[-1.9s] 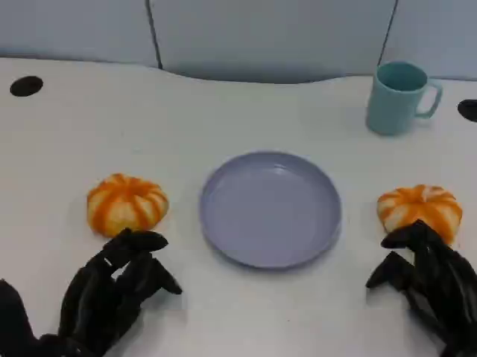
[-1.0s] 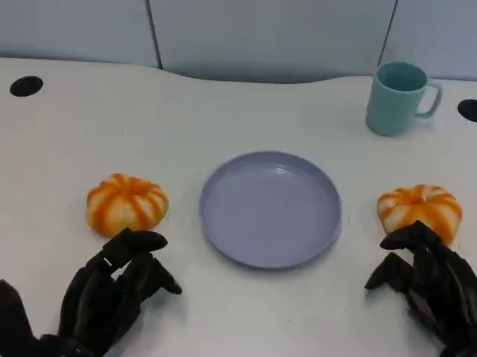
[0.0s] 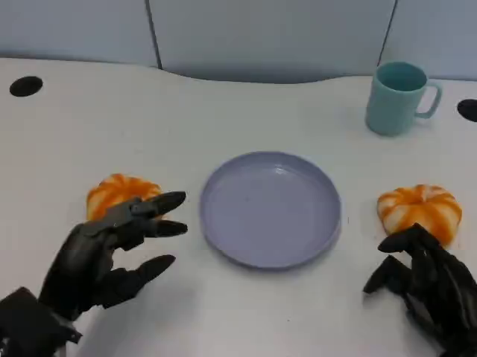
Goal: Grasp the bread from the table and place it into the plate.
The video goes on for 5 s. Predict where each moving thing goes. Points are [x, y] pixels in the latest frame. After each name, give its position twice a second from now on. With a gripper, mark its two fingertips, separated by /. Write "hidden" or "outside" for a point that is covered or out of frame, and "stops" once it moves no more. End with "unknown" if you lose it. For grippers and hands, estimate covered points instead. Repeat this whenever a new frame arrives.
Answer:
orange striped bread bun: [127, 205] [127, 205] [127, 205] [127, 205] [127, 205] [127, 205] [128, 206] [129, 206] [134, 210] [138, 195] [141, 179]
left gripper: [174, 258]/[185, 196] [150, 248]/[181, 170] [134, 242]/[176, 157] [123, 237]/[168, 157] [118, 236]/[151, 168] [117, 235]/[140, 176] [117, 235]/[137, 183] [121, 235]/[139, 190] [131, 236]/[146, 195] [139, 226]/[146, 182] [146, 214]/[146, 168]

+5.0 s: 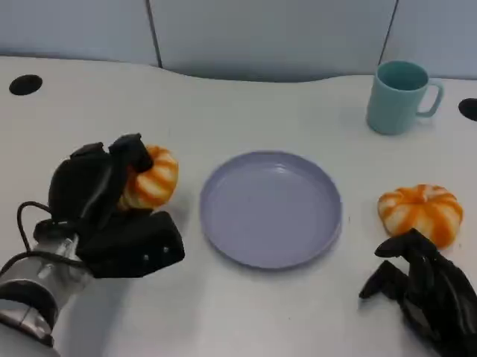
orange striped bread bun: [142, 178] [171, 158] [218, 145] [251, 154] [272, 176] [271, 191] [277, 203] [282, 210] stops
left gripper: [147, 213]/[146, 167] [175, 192]/[175, 146] [217, 179]/[225, 132] [242, 185]/[260, 142] [255, 204]/[282, 167] [255, 215]/[282, 183] [252, 217]/[293, 169] [250, 214]/[295, 165] [258, 194]/[286, 138] [230, 182]/[243, 124] [201, 217]/[193, 163]
right gripper: [360, 296]/[375, 253] [360, 295]/[375, 252] [359, 294]/[374, 251] [356, 295]/[371, 251] [352, 296]/[367, 253] [350, 298]/[365, 255] [350, 299]/[365, 256] [350, 299]/[365, 256] [350, 298]/[366, 255] [353, 298]/[368, 255] [355, 296]/[369, 253]

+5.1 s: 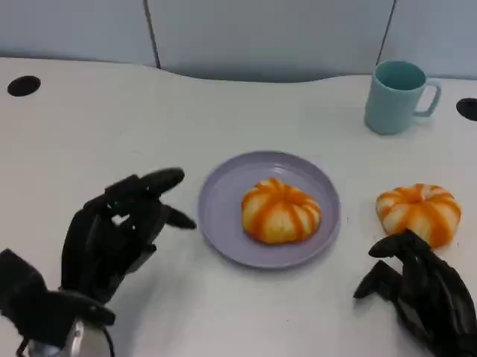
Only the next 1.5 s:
left gripper: [195, 226]/[183, 173] [180, 291]/[173, 247] [175, 309]/[166, 265] [174, 304]/[163, 261]

